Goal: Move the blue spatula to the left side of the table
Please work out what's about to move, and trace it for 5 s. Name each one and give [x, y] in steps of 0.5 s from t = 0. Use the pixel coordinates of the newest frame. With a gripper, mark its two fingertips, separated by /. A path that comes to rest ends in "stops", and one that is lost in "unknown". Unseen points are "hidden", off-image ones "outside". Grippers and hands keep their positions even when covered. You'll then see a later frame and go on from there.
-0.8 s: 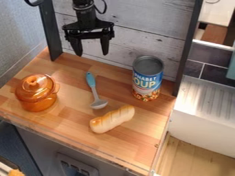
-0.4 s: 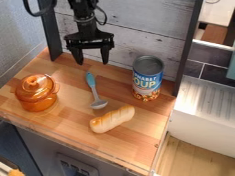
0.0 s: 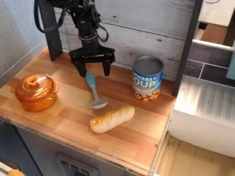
grey spoon with blue handle: [95, 92] [96, 92] [92, 92] [89, 85] [79, 72] [63, 62] [57, 54] [72, 53] [77, 65] [80, 74] [80, 78]
black robot gripper: [83, 77]/[107, 76] [84, 83]/[105, 81] [85, 83]/[98, 82] [86, 77]/[96, 77] [82, 61]/[91, 62] [78, 50]/[85, 53] [79, 48]/[83, 53] [90, 53]/[91, 59] [95, 67]/[95, 73] [97, 76]/[96, 82] [98, 77]/[97, 86]

